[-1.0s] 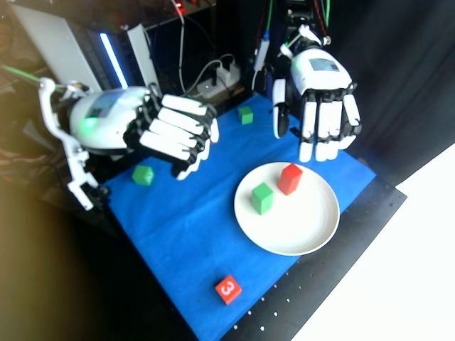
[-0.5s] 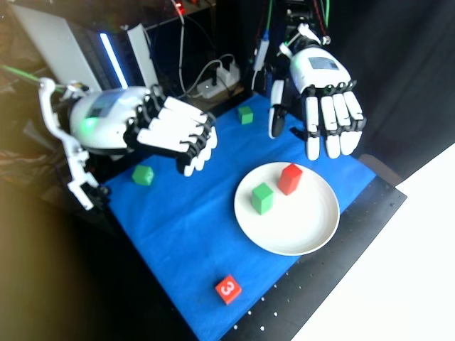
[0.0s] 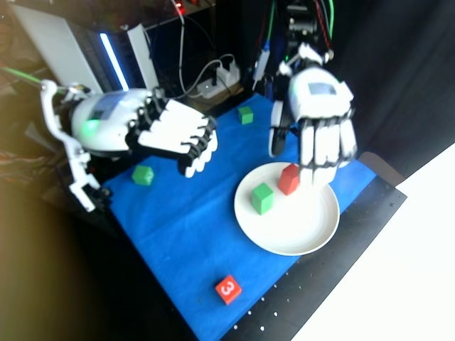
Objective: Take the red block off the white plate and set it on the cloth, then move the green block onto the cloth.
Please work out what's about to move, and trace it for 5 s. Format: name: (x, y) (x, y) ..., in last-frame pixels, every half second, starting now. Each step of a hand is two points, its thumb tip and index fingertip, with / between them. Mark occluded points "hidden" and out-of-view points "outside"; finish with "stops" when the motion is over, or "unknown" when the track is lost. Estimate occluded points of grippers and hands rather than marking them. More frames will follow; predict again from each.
red rectangular block: (289, 179) (289, 179) (290, 179) (292, 175) (299, 137) (283, 126) (267, 115) (249, 112) (235, 129) stops
left robot hand: (193, 135)/(214, 148) (193, 136)/(215, 148) (193, 136)/(215, 149) (193, 137)/(213, 151) (193, 138)/(213, 151) (191, 140)/(212, 154) (190, 142)/(211, 156) (189, 144)/(210, 158) (190, 144)/(213, 156) (195, 145)/(219, 156) (210, 152)/(233, 166)
right robot hand: (274, 155)/(305, 185) (272, 166)/(294, 198) (283, 170)/(296, 188) (285, 167)/(297, 182) (291, 131)/(296, 137) (275, 120)/(280, 125) (259, 109)/(264, 114) (245, 102)/(251, 110) (239, 105)/(258, 122) (249, 103)/(281, 113) (266, 103)/(305, 106)

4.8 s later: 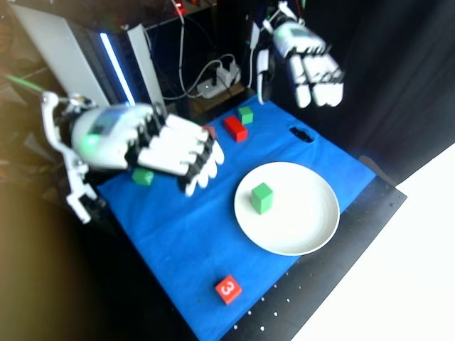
green rectangular block: (262, 198) hidden hidden (262, 198) (262, 198) hidden hidden hidden (232, 158) (206, 150) (177, 143)
left robot hand: (197, 148)/(220, 161) (229, 160)/(253, 173) (257, 170)/(283, 184) (269, 177)/(295, 190) (269, 185)/(291, 195) (263, 192)/(279, 198) (257, 191)/(272, 196) (247, 175)/(265, 181) (226, 156)/(247, 163) (196, 143)/(218, 151) (167, 137)/(187, 145)
right robot hand: (263, 102)/(304, 106) (269, 103)/(308, 105) (274, 104)/(311, 105) (274, 104)/(309, 106) (275, 104)/(309, 105) (274, 103)/(309, 105) (275, 103)/(309, 105) (275, 104)/(308, 107) (276, 102)/(311, 104) (277, 100)/(313, 101) (278, 99)/(315, 99)

